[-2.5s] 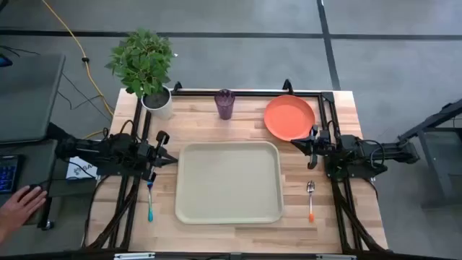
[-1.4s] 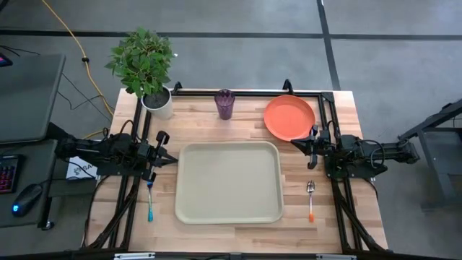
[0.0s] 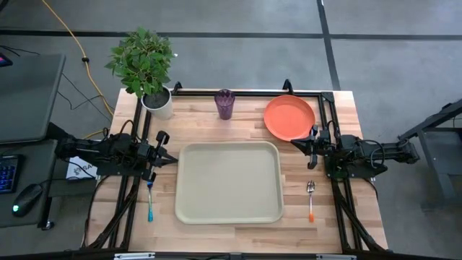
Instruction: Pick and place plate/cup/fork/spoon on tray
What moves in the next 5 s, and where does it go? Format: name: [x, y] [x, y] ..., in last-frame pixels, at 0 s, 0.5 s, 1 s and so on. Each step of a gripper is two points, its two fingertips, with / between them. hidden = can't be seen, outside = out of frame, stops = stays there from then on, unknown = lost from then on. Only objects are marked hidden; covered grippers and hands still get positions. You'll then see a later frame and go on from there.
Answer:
robot's right gripper: [290, 142]/[290, 142] [290, 142]/[290, 142] [301, 128]/[301, 128] [306, 103]/[306, 103] [305, 120]/[314, 124] [306, 131]/[313, 135] [305, 130]/[311, 135] [306, 128]/[312, 133] [305, 130]/[311, 135] stops

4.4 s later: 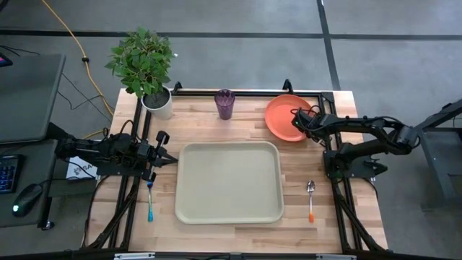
orange plate: [290, 118] [287, 117] [285, 115] [287, 112] [286, 113] [266, 139] [247, 165] [236, 179] [233, 183] stops
robot's right gripper: [305, 130]/[311, 135] [308, 132]/[310, 133] [308, 125]/[308, 125] [313, 114]/[313, 114] [313, 112]/[313, 112] [284, 122]/[284, 122] [260, 145]/[260, 145] [249, 154]/[249, 154] [247, 160]/[247, 160] stops

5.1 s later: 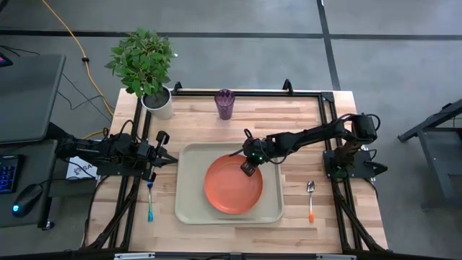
robot's right gripper: [248, 161]/[248, 161] [248, 161]/[248, 161] [248, 161]/[248, 161] [246, 162]/[249, 158] [261, 152]/[264, 148] [285, 161]/[289, 157] [258, 155]/[260, 151] [252, 141]/[252, 136] [251, 135]/[251, 131] [252, 138]/[251, 134] [253, 141]/[251, 137]

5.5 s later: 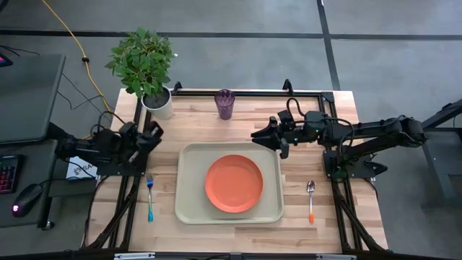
purple cup: [224, 104] [224, 104] [224, 104] [224, 104] [224, 104] [224, 104] [224, 104] [222, 102] [219, 98] [209, 108] [198, 129]
robot's left gripper: [160, 141]/[160, 141] [179, 132]/[177, 137] [199, 126]/[200, 137] [214, 117]/[218, 127] [221, 119]/[225, 129] [225, 102]/[229, 113] [223, 100]/[227, 110] [223, 105]/[224, 108] [225, 109]/[225, 109] [214, 109]/[214, 109] [197, 148]/[197, 148]
robot's right gripper: [252, 140]/[251, 136] [252, 140]/[251, 136] [253, 139]/[252, 136] [253, 133]/[252, 129] [257, 122]/[256, 118] stops

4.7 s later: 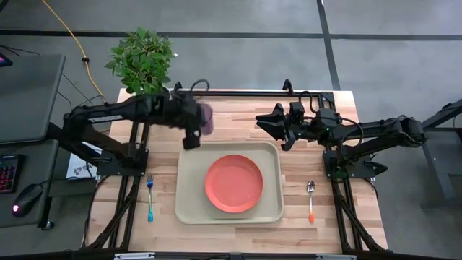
purple cup: [202, 119] [195, 135] [188, 152] [191, 153] stops
robot's left gripper: [205, 125]/[205, 125] [193, 157]/[193, 157] [192, 158]/[192, 158] [195, 158]/[195, 158] [195, 160]/[195, 160] [196, 162]/[196, 162] [195, 161]/[196, 166] [196, 153]/[197, 162] [200, 139]/[199, 149] [186, 127]/[184, 136] [187, 127]/[184, 135]

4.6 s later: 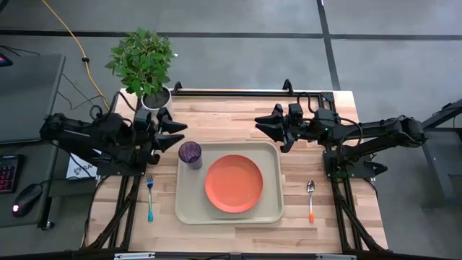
robot's right gripper: [256, 125]/[255, 120] [252, 140]/[251, 136] [276, 171]/[276, 171] [266, 178]/[266, 178] [260, 179]/[260, 179] [257, 180]/[257, 180] [274, 179]/[274, 179] [301, 183]/[302, 183] [306, 199]/[316, 197] [308, 197]/[317, 196] [311, 196]/[312, 196]

